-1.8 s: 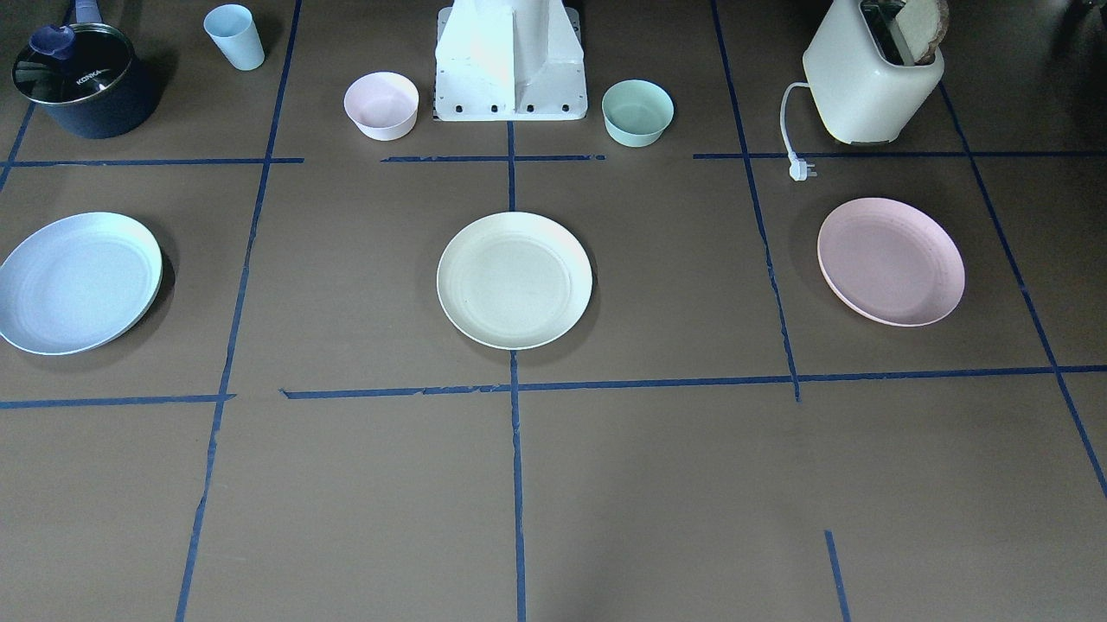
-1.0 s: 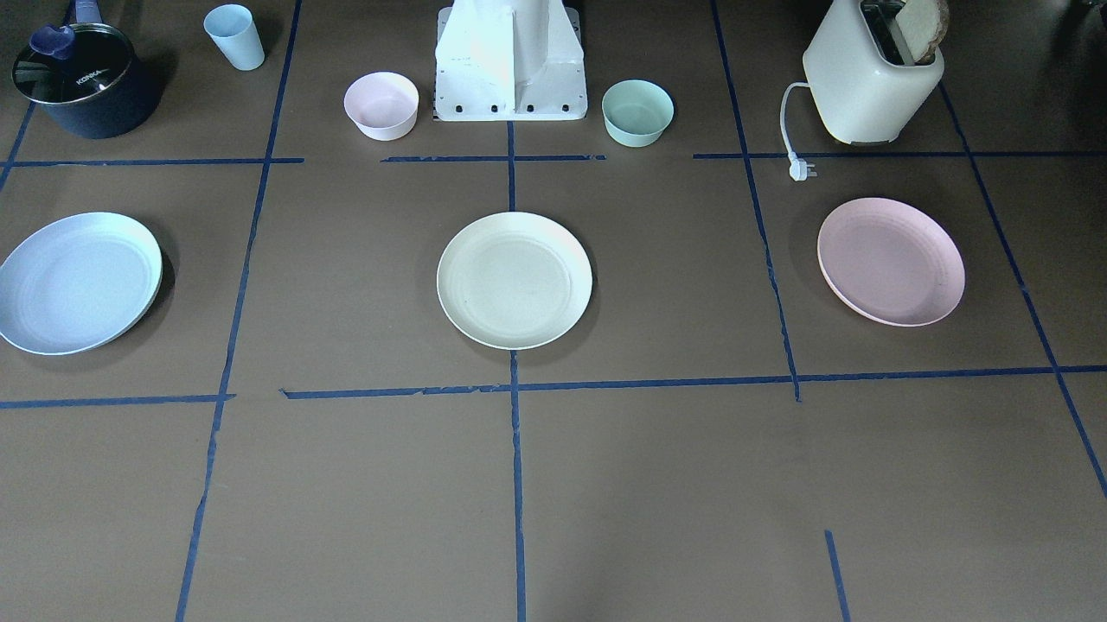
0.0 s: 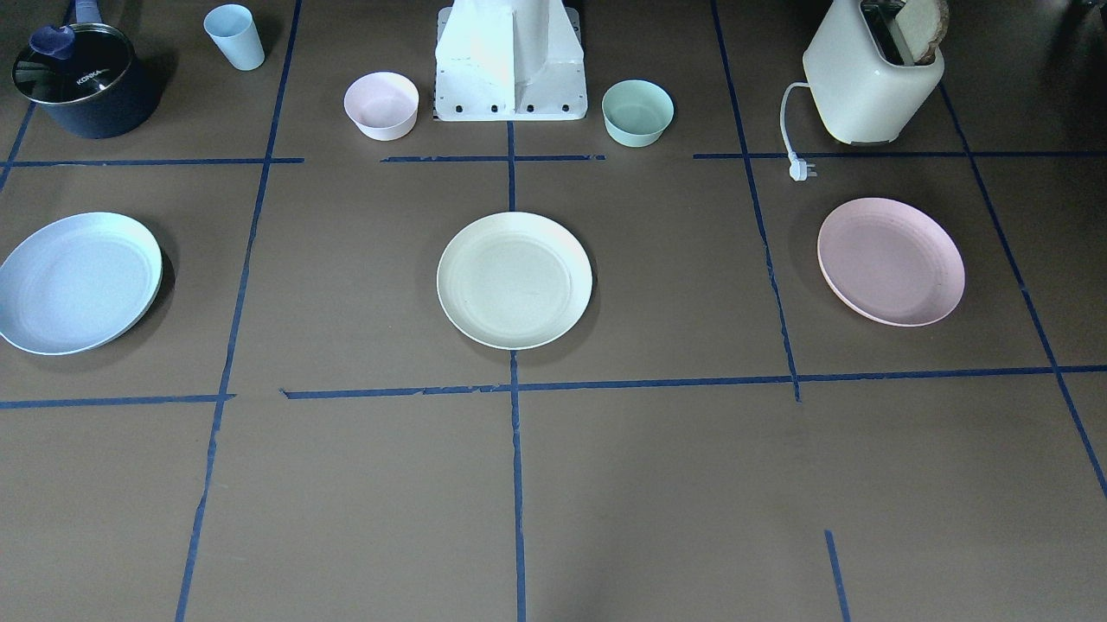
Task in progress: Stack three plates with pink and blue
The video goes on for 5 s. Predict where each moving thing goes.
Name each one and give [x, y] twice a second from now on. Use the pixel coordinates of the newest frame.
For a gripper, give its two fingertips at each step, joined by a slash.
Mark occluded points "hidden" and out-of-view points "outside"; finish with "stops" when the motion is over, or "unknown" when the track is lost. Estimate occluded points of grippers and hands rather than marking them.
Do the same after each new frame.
pink plate: [891, 261] [891, 261] [891, 261] [891, 261] [891, 261] [896, 262] [907, 263] [892, 270] [799, 292] [641, 284] [574, 275]
robot's left gripper: outside [1068, 241]/[1020, 243] [1004, 252]/[958, 257] [975, 252]/[929, 257] [964, 254]/[927, 258] [945, 255]/[939, 255] [964, 241]/[962, 241] [972, 257]/[970, 258] [882, 275]/[880, 275] [698, 252]/[696, 252] [599, 229]/[597, 229]

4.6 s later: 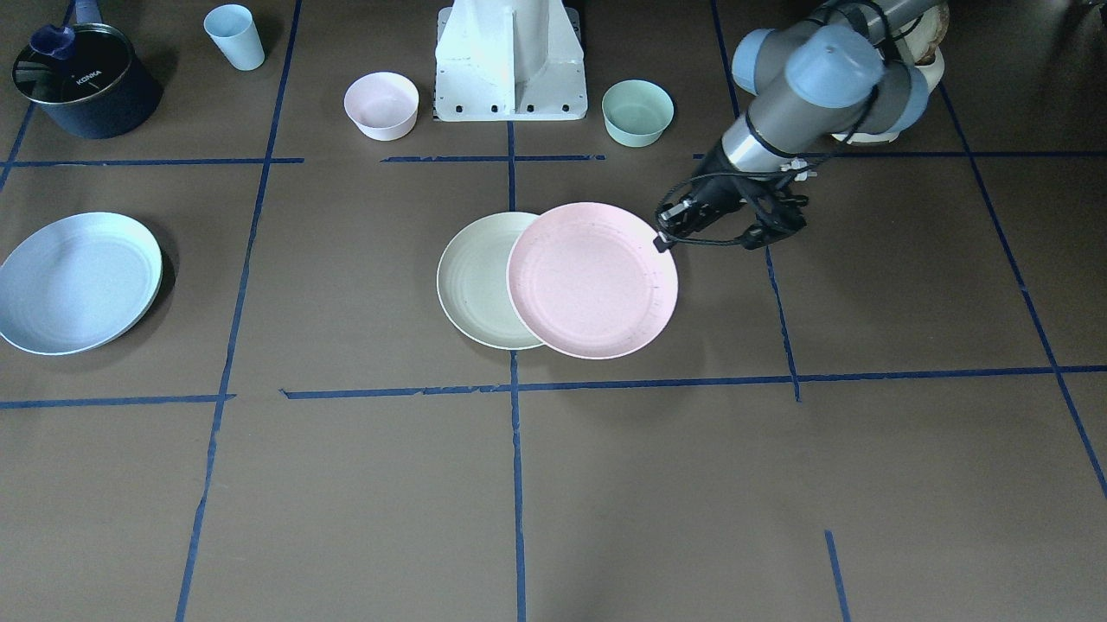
pink plate: [592, 280] [568, 273] [544, 265] [519, 258] [516, 266] [514, 276] stops
light blue plate: [78, 283] [78, 283] [78, 283] [78, 283] [78, 283] [78, 283] [78, 283] [78, 283] [77, 284] [76, 285] [116, 289]
robot's left gripper: [657, 248]/[656, 248] [587, 222]/[585, 222] [579, 222]/[578, 222] [585, 229]/[583, 229] [597, 230]/[577, 235] [649, 231]/[604, 246] [695, 228]/[649, 242] [713, 226]/[669, 240] [727, 225]/[683, 240] [766, 233]/[720, 248] [879, 244]/[826, 253]
robot's right gripper: outside outside outside outside outside outside [14, 287]/outside [23, 285]/outside [10, 288]/outside [6, 287]/[0, 288] [14, 284]/[11, 285]

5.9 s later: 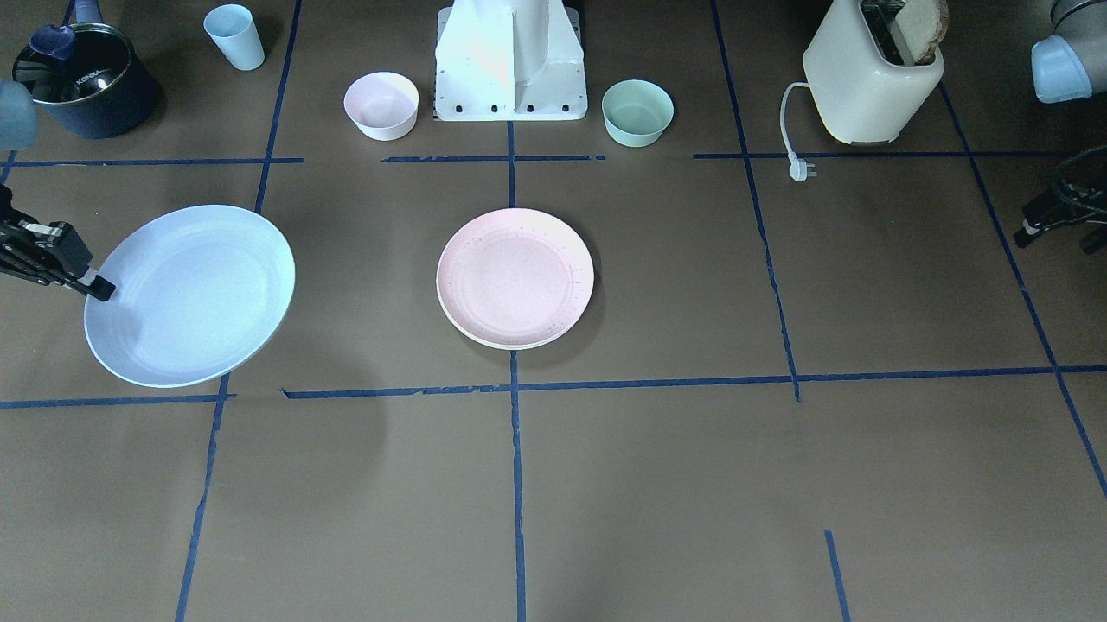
light blue plate: [190, 295] [296, 283] [401, 271] [507, 259] [515, 267] stops
robot's left gripper: [1079, 250]/[1018, 244] outside/[1062, 235] outside/[1064, 234] outside/[1064, 234] outside/[1064, 235] outside/[1064, 235] outside/[1091, 225] outside stops
robot's right gripper: [110, 296]/[107, 297] [254, 290]/[251, 291] [403, 267]/[400, 268] [442, 256]/[439, 256] [452, 250]/[428, 253] [425, 255]/[364, 259] [253, 272]/[174, 282] [30, 263]/outside outside outside outside

